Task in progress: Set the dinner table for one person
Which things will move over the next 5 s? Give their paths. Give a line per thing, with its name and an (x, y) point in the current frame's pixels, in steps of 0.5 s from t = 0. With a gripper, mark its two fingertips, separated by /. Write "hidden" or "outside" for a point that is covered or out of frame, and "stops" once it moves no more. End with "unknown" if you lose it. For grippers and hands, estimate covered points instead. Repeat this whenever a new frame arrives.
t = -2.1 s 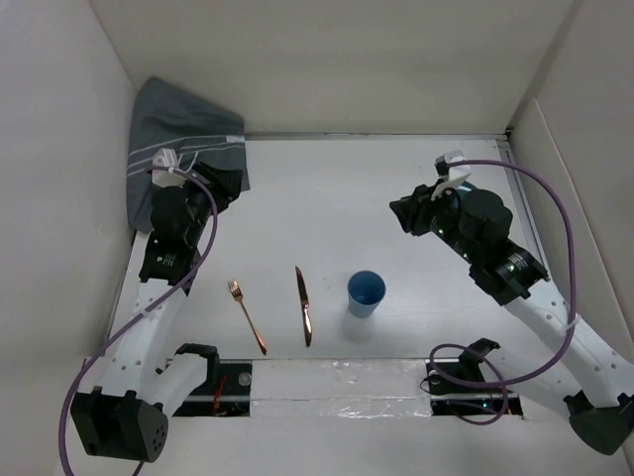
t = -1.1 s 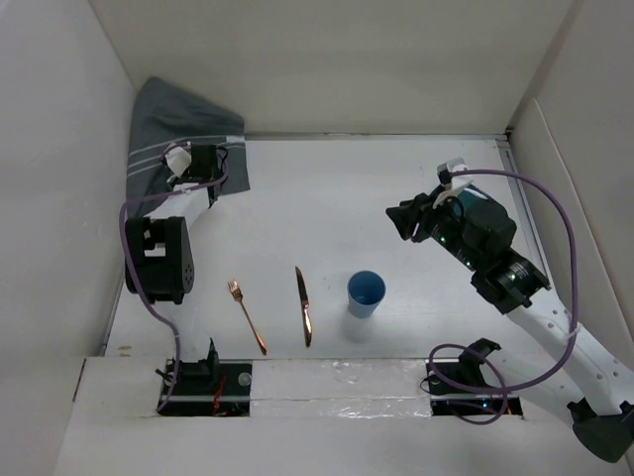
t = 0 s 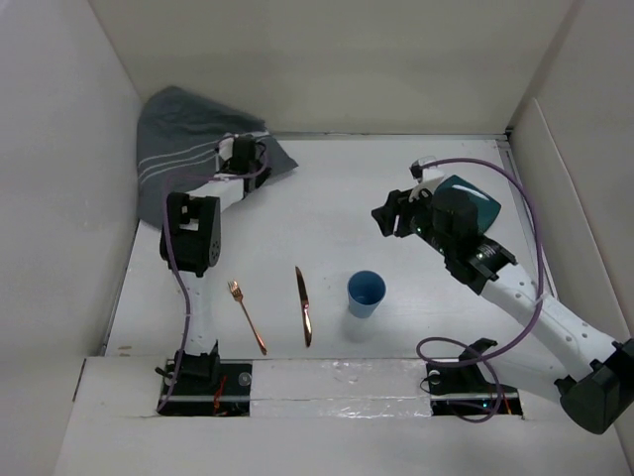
grey striped cloth placemat: (201, 152) (255, 166) (277, 177) (277, 177) (279, 177) (287, 180) (302, 179) (306, 173) (292, 185) stops
robot's left gripper: (267, 174)/(268, 173) (347, 192)/(350, 190) (307, 208)/(323, 201) (252, 237)/(264, 224) (243, 238)/(254, 224) (237, 249)/(249, 233) (240, 238)/(251, 225) (234, 158)/(236, 157) (218, 216)/(237, 204) (234, 260)/(246, 245) (239, 260)/(246, 248)
robot's right gripper: (373, 210)/(389, 205) (393, 202)/(415, 203) (389, 201)/(403, 203) (371, 186)/(383, 189) (378, 188)/(378, 188) (392, 154)/(392, 154) (390, 166)/(390, 166) (388, 167)/(388, 167) (391, 174)/(391, 174) (396, 176)/(396, 176) (396, 179)/(396, 179)

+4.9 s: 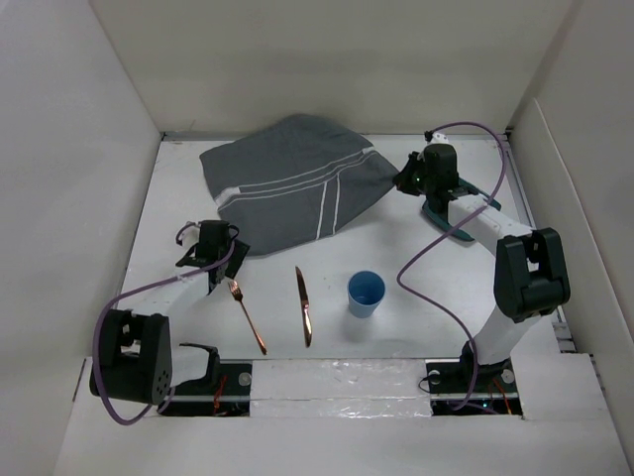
grey striped cloth placemat: (291, 185) (291, 186) (295, 182) (313, 160) (321, 165) (315, 150) (321, 146) (319, 191) (320, 197) (321, 202) (321, 202)
robot's left gripper: (239, 261)/(246, 248) (239, 256)/(242, 250) (235, 246)/(236, 244) (191, 114)/(193, 111) (198, 97)/(200, 95) (191, 73)/(193, 71) (220, 173)/(221, 172) (230, 239)/(231, 237) (230, 245)/(231, 243) (230, 225)/(237, 217) (239, 208)/(249, 207)
robot's right gripper: (395, 178)/(395, 178) (396, 180)/(396, 180) (397, 178)/(397, 178) (437, 133)/(437, 133) (461, 94)/(461, 94) (429, 72)/(429, 72) (421, 171)/(421, 171) (413, 229)/(413, 229) (416, 240)/(416, 241) (440, 211)/(449, 215) (487, 231)/(498, 249)

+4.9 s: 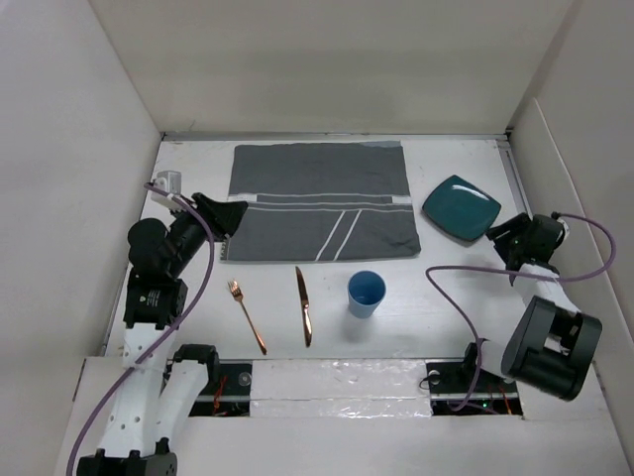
teal square plate: (461, 208) (461, 208) (461, 208) (468, 197) (349, 162) (315, 179) (317, 185) (317, 189) (318, 190) (319, 194) (319, 195)
robot's left gripper: (236, 202)/(246, 201) (248, 217)/(258, 217) (247, 217)/(257, 217) (247, 218)/(256, 218) (241, 216)/(251, 215) stops
robot's right gripper: (488, 229)/(498, 244) (474, 230)/(477, 243) (464, 231)/(464, 235) (473, 220)/(473, 220) (374, 184)/(374, 184) (335, 196)/(335, 196) (335, 203)/(335, 203) (330, 197)/(333, 205) (332, 194)/(338, 207) (342, 191)/(348, 204) (362, 188)/(362, 188)

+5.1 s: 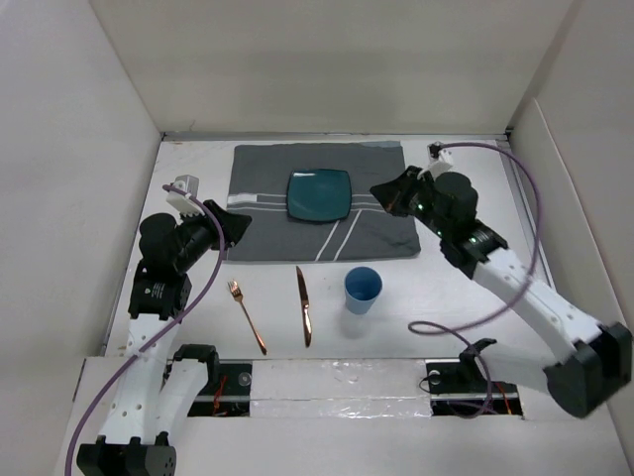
blue plastic cup: (363, 290) (363, 290) (363, 290) (371, 221) (379, 159) (389, 142) (391, 152) stops
robot's right gripper: (371, 188)/(371, 188) (380, 260)/(396, 255) (372, 277)/(381, 273) (384, 235)/(384, 235) (397, 138)/(397, 138) (406, 134)/(406, 134) (408, 145)/(408, 145) (404, 138)/(414, 139) (387, 146)/(387, 146) (308, 294)/(309, 294) (300, 317)/(313, 310)

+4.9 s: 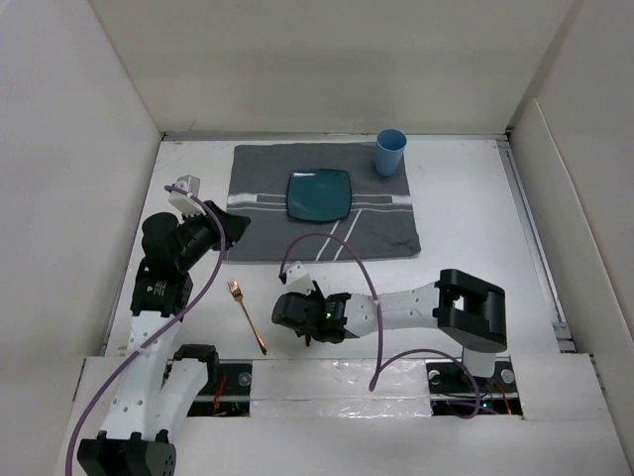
copper knife: (304, 305) (304, 305) (306, 305) (310, 305) hidden (365, 210) (371, 193) (371, 196) stops
robot's left gripper: (245, 218)/(249, 217) (245, 218)/(249, 217) (244, 218)/(248, 217) (243, 218)/(247, 217) (243, 218)/(247, 217) (243, 218)/(247, 217) (244, 218)/(248, 218) (245, 219)/(249, 218) (244, 218)/(247, 218) (226, 227)/(234, 223) (226, 277)/(236, 269)
robot's right gripper: (299, 317)/(313, 309) (299, 316)/(307, 312) (301, 312)/(306, 310) (319, 312)/(322, 311) (331, 297)/(333, 296) (365, 222)/(367, 221) (372, 194)/(374, 194) (372, 200)/(374, 199) (370, 201)/(376, 200) (374, 189)/(374, 189) (377, 219)/(378, 219)

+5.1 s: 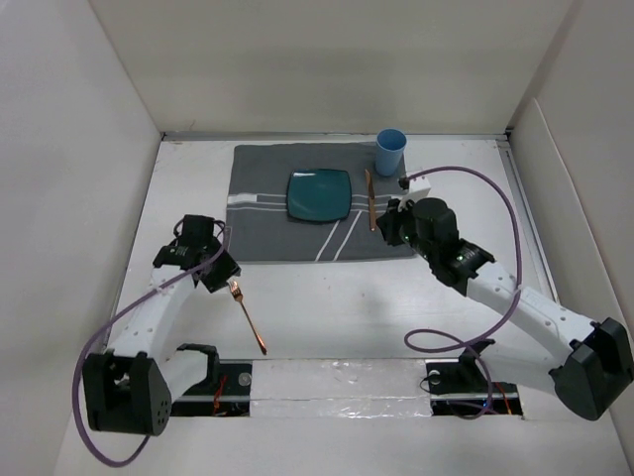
copper fork: (247, 315) (247, 315) (247, 315) (246, 316) (245, 317) (245, 317) (245, 317) (245, 317) (245, 316) (246, 302) (269, 199)
robot's left gripper: (227, 282)/(237, 273) (226, 305)/(239, 297) (238, 302)/(251, 296) (249, 310)/(260, 304) (242, 292)/(253, 286) (245, 308)/(253, 302) (230, 225)/(234, 223) (201, 222)/(210, 219) (184, 238)/(200, 231) (175, 240)/(192, 233) (177, 240)/(193, 234)
robot's right gripper: (378, 218)/(379, 218) (392, 209)/(394, 209) (391, 213)/(392, 212) (395, 210)/(397, 209) (393, 211)/(395, 211) (393, 211)/(395, 211) (352, 236)/(352, 236) (260, 307)/(269, 298) (239, 313)/(247, 305) (243, 294)/(243, 294) (266, 190)/(266, 190)

